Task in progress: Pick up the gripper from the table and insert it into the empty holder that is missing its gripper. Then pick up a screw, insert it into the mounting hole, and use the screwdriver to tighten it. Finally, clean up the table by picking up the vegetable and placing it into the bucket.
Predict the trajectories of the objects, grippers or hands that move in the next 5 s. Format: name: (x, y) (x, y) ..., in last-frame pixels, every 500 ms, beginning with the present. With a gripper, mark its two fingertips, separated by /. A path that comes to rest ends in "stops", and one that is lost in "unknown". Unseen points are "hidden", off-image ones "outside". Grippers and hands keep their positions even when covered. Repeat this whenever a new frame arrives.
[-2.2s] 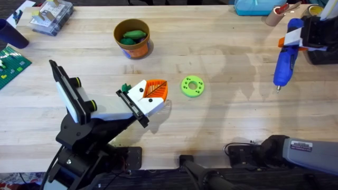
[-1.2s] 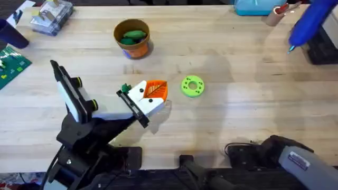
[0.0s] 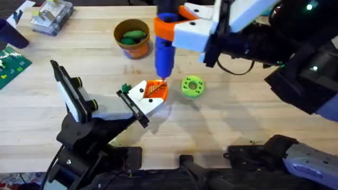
blue electric screwdriver: (167, 25) (132, 24) (125, 34) (124, 36) (119, 41) (119, 39) (121, 39) (121, 40) (124, 38) (124, 33) (124, 32)
right gripper: (155, 23)/(163, 16) (112, 16)/(123, 6) (108, 34)/(117, 24) (107, 39)/(115, 28) (104, 46)/(112, 35) (103, 41)/(111, 31) (105, 41)/(113, 30) (106, 41)/(114, 31) (110, 40)/(117, 30) (108, 34)/(116, 24) (108, 32)/(116, 22)

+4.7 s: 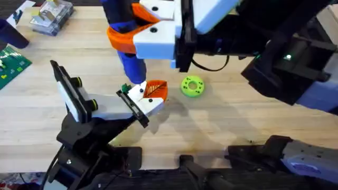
blue electric screwdriver: (124, 31) (125, 32) (124, 35) (123, 38) (124, 39) (119, 29) (115, 19) (123, 10) (184, 8) (219, 41) (222, 61)
right gripper: (107, 32)/(116, 22) (108, 33)/(116, 23) (108, 36)/(116, 26) (108, 40)/(116, 30) (109, 41)/(117, 31) (101, 27)/(110, 20) (93, 14)/(103, 9) (101, 2)/(111, 0) (173, 0)/(181, 0) (206, 42)/(213, 36) (211, 65)/(216, 57)

